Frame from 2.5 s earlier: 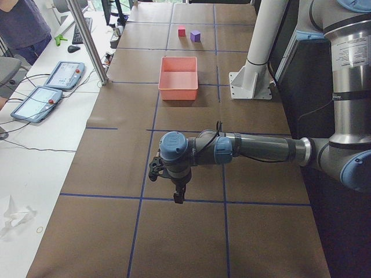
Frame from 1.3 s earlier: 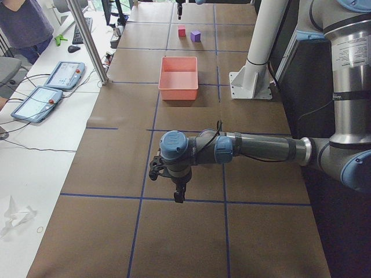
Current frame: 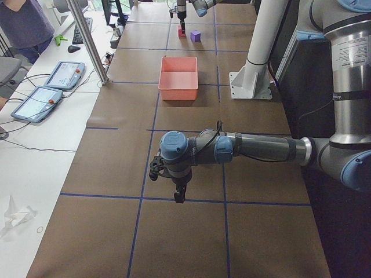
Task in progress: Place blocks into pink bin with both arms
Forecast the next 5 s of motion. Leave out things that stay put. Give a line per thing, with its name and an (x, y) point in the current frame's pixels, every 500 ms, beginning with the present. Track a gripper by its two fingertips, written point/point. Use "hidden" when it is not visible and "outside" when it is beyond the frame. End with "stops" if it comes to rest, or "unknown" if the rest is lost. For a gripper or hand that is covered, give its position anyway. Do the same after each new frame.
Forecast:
red block: (181, 31) (176, 34) (172, 36) (174, 49) (181, 67) (186, 79) stops
yellow block: hidden hidden hidden hidden hidden (170, 155) (170, 155) (170, 155) (169, 155) (169, 155) (164, 136)
left gripper: (179, 203)/(180, 199) (179, 202)/(180, 198) (179, 202)/(180, 198) (171, 197)/(172, 192) (159, 188)/(161, 184) (153, 180)/(156, 175) (159, 172)/(160, 167) (163, 164)/(163, 158) (166, 162)/(166, 155) (169, 160)/(169, 152) (164, 142)/(164, 133)
right gripper: (183, 34)/(182, 29) (177, 36)/(177, 31) (171, 38)/(172, 33) (174, 48)/(175, 44) (181, 62)/(182, 58) (183, 65)/(184, 62) (175, 47)/(175, 43) (168, 28)/(168, 25) (169, 27)/(169, 24) (169, 26)/(169, 23) (172, 26)/(172, 23)

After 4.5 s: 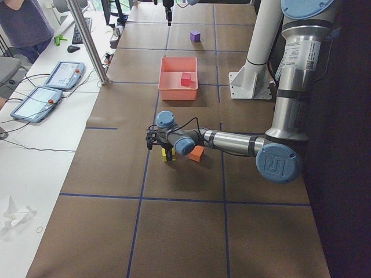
purple block: (195, 37) (195, 37) (195, 37) (195, 37) (195, 37) hidden hidden hidden hidden (180, 43) (178, 52)
yellow block: (169, 155) (164, 136) (160, 104) (166, 88) (177, 85) (175, 86) (173, 88) stops
left gripper: (169, 160)/(169, 152) (164, 142)/(164, 133) (161, 110)/(160, 102) (166, 91)/(166, 84) (176, 81)/(178, 77) (177, 80)/(179, 76) (179, 80)/(180, 76) (177, 85)/(179, 81) (174, 94)/(176, 90) (171, 103)/(173, 99) (173, 119)/(175, 115)
right gripper: (169, 26)/(169, 23) (172, 26)/(172, 23) (178, 25)/(178, 21) (183, 24)/(183, 21) (187, 24)/(187, 21) (191, 30)/(191, 26) (195, 36)/(195, 32) (193, 39)/(193, 35) (189, 42)/(188, 38) (184, 45)/(183, 40) (182, 51)/(181, 46)

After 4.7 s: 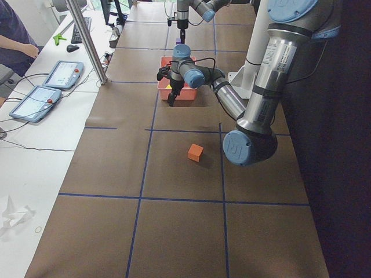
purple block: (180, 43) (177, 56) (174, 69) (172, 78) stops
orange block: (196, 153) (196, 153) (196, 153) (196, 153) (197, 152) (198, 152) (191, 130) (185, 109) (180, 93) (181, 91) (181, 88)
left gripper: (170, 106)/(172, 102) (175, 126)/(177, 121) (179, 146)/(182, 141) (183, 159)/(187, 153) (189, 158)/(193, 151) (195, 158)/(199, 150) (188, 135)/(192, 128) (182, 113)/(185, 106) (178, 96)/(181, 89) (180, 87)/(182, 82) (182, 79)/(183, 75)
right gripper: (183, 46)/(181, 41) (182, 54)/(181, 49) (181, 61)/(181, 57) (180, 67)/(181, 62) (181, 66)/(182, 62) (181, 66)/(182, 62) (181, 57)/(182, 53) (182, 49)/(182, 45) (182, 40)/(182, 37) (183, 32)/(183, 28) (183, 23)/(183, 20)

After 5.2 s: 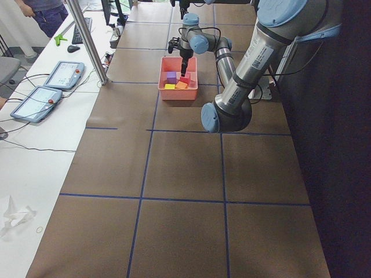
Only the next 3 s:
left gripper: (183, 76)/(184, 72) (169, 113)/(172, 110) (155, 149)/(159, 147) (149, 178)/(154, 176) (158, 191)/(162, 188) (168, 203)/(171, 200) (174, 212)/(176, 207)

